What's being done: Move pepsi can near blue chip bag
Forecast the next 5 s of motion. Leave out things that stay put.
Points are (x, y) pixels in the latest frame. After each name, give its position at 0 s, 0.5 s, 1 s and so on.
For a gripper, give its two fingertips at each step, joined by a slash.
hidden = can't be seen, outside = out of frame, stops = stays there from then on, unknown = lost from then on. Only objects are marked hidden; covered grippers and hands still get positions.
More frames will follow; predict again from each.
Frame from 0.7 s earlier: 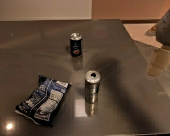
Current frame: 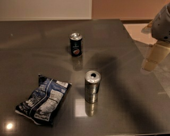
black Pepsi can: (76, 45) (76, 45) (76, 45) (76, 45) (76, 45) (76, 45) (76, 45) (76, 44) (73, 43) (73, 39) (73, 41)
robot gripper: (144, 72)/(142, 31) (132, 65)/(132, 29) (120, 57)/(122, 26) (105, 55)/(109, 27) (91, 53)/(97, 28) (85, 51)/(90, 30) (78, 48)/(83, 32) (73, 46)/(77, 33) (71, 44)/(74, 32) (72, 41)/(73, 27) (72, 43)/(72, 29)

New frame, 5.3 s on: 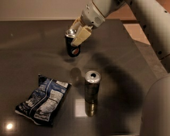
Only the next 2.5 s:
black Pepsi can: (73, 43) (72, 53) (73, 64) (73, 66) stops
robot gripper: (73, 45)/(71, 30) (72, 55)/(69, 40) (72, 66)/(69, 50) (72, 69)/(69, 54) (73, 71)/(69, 51) (74, 73)/(68, 48)

